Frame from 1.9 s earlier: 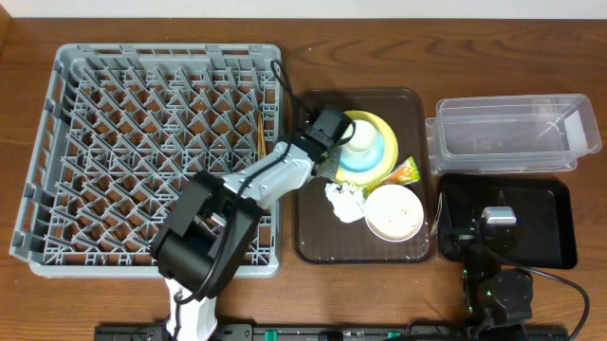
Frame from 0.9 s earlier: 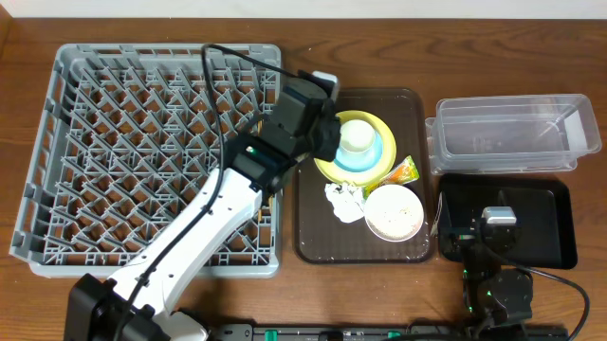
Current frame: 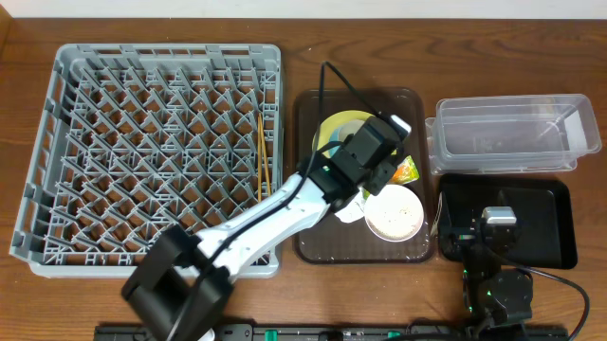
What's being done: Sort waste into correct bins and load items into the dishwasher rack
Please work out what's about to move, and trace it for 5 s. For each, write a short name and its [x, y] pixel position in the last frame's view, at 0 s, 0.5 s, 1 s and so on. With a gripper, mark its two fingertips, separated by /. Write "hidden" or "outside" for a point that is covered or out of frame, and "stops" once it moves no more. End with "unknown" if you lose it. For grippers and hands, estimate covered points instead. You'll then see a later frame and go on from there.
robot's left gripper: [376, 151]/[387, 160] [374, 146]/[385, 155] [373, 145]/[384, 154] [372, 145]/[383, 154] [367, 145]/[376, 152] [368, 146]/[376, 153] [368, 147]/[375, 152] [367, 145]/[377, 153] [364, 139]/[382, 153] [366, 140]/[380, 150] [368, 145]/[379, 154]

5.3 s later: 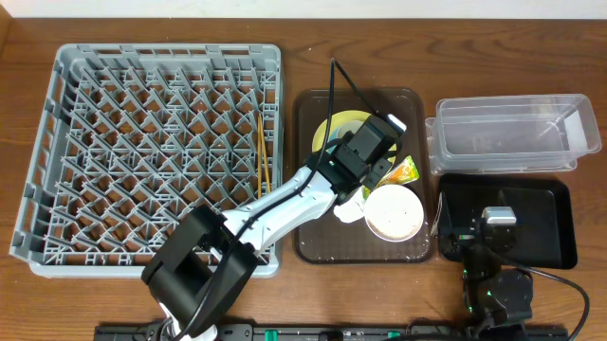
robot's left gripper: [369, 147]/[378, 154] [372, 149]/[375, 152] [373, 150]/[374, 151] [374, 138]/[375, 138] [375, 142]/[376, 142] [368, 143]/[369, 144] [363, 141]/[373, 147] [362, 144]/[370, 149] [365, 149]/[371, 153] stops

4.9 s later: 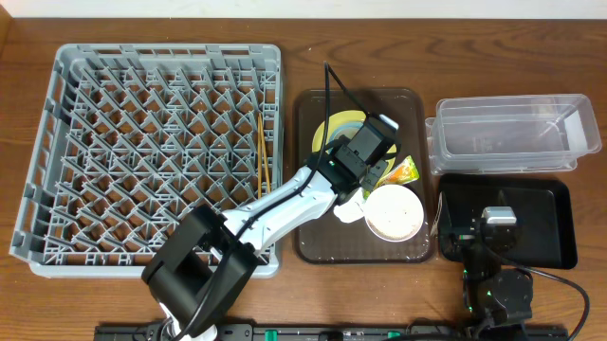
white cup: [350, 143] [349, 142] [349, 140] [348, 139] [347, 140] [346, 142] [340, 136] [315, 103] [290, 69] [280, 70] [275, 80]
robot's left gripper: [365, 153]/[369, 155] [358, 150]/[367, 155] [359, 146]/[369, 152] [357, 143]/[369, 150] [358, 148]/[365, 152] [359, 150]/[362, 152] [366, 149]/[367, 149] [326, 77]/[327, 77] [266, 43]/[266, 42] [259, 64]/[259, 63] [259, 66]/[259, 65]

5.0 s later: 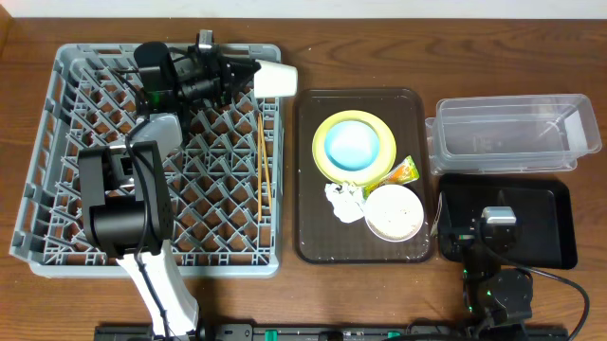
white cup: [275, 80] [268, 81] [260, 82] [252, 91] [251, 99] stops
robot's left gripper: [259, 66]/[259, 65] [249, 70]/[250, 67] [240, 71]/[241, 64] [217, 73]/[217, 62] [214, 64]/[213, 56] [253, 98]/[264, 91] [352, 133]/[371, 140] [363, 152]/[379, 159] [366, 155]/[378, 161] [363, 160]/[374, 165] [363, 154]/[377, 160]

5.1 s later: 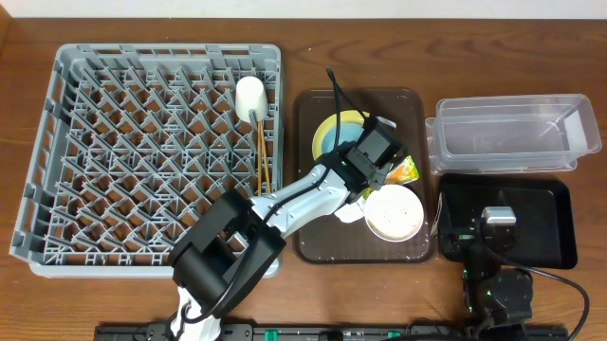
light blue bowl: [349, 147] [345, 146] hidden hidden [270, 133] [266, 134] [258, 137] [251, 143] [245, 153] stops
robot's left gripper: [363, 154]/[376, 160] [365, 158]/[370, 161] [376, 137]/[377, 137] [290, 90]/[290, 90] [273, 104]/[273, 103] [254, 114]/[254, 114] [252, 113]/[252, 112] [245, 111]/[245, 110] [229, 118]/[238, 99] [195, 107]/[214, 87] [166, 152]/[196, 124]

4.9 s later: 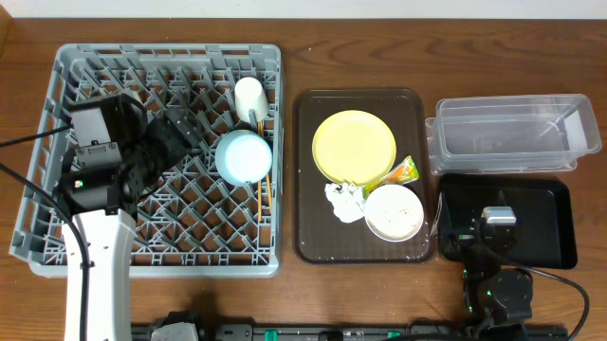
robot's left gripper: [168, 150]/[198, 122] [161, 153]/[193, 124] [161, 154]/[193, 124] [161, 154]/[193, 124] [161, 153]/[193, 124] [220, 129]/[234, 119] [317, 143]/[339, 142] [311, 130]/[328, 132] [313, 128]/[328, 131] [312, 145]/[327, 147] [319, 144]/[322, 145]

